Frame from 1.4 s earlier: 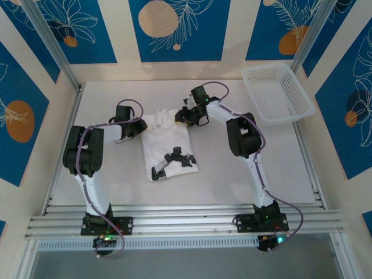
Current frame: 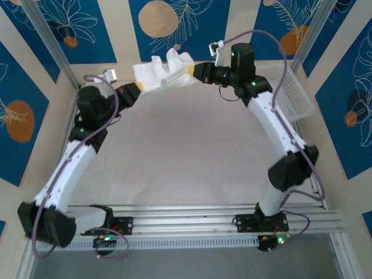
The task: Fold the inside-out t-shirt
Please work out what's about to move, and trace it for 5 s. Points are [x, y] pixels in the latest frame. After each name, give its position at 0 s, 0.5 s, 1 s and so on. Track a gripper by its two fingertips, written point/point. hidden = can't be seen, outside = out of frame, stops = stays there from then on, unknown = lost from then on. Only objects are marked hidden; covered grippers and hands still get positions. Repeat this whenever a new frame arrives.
white t-shirt: [164, 73] [170, 135] [172, 146] [173, 143] [173, 141] [173, 140] [173, 140] [174, 140] [164, 138] [135, 130] [112, 120]
robot's left gripper: [140, 85]/[140, 85] [149, 152]/[149, 151] [150, 135]/[151, 135] [151, 130]/[152, 130] [146, 130]/[150, 128] [143, 136]/[149, 133] [148, 131]/[155, 128] [150, 144]/[158, 142] [137, 135]/[149, 133] [124, 153]/[142, 146] [112, 149]/[122, 136]
robot's right gripper: [190, 71]/[191, 71] [192, 153]/[192, 154] [187, 134]/[191, 136] [191, 131]/[195, 132] [190, 125]/[190, 125] [187, 122]/[191, 124] [184, 123]/[190, 124] [184, 134]/[191, 136] [194, 141]/[201, 145] [143, 131]/[148, 133] [163, 114]/[172, 118]

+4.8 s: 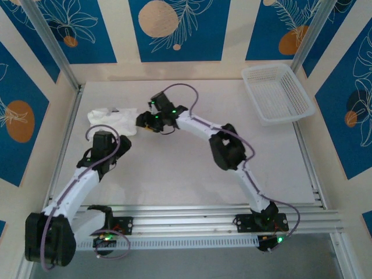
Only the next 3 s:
white t-shirt: [112, 123] [111, 114] [109, 105] [108, 97] [108, 94] stops
robot's left gripper: [112, 154]/[125, 142] [116, 134]/[122, 124] [112, 120]/[115, 113] [112, 104]/[115, 98] [110, 109]/[115, 97] [111, 108]/[126, 99] [110, 128]/[132, 128]
robot's right gripper: [137, 124]/[146, 127] [188, 118]/[196, 123] [204, 120]/[212, 125] [207, 119]/[215, 125] [222, 113]/[232, 119] [243, 126]/[259, 131] [243, 135]/[260, 139]

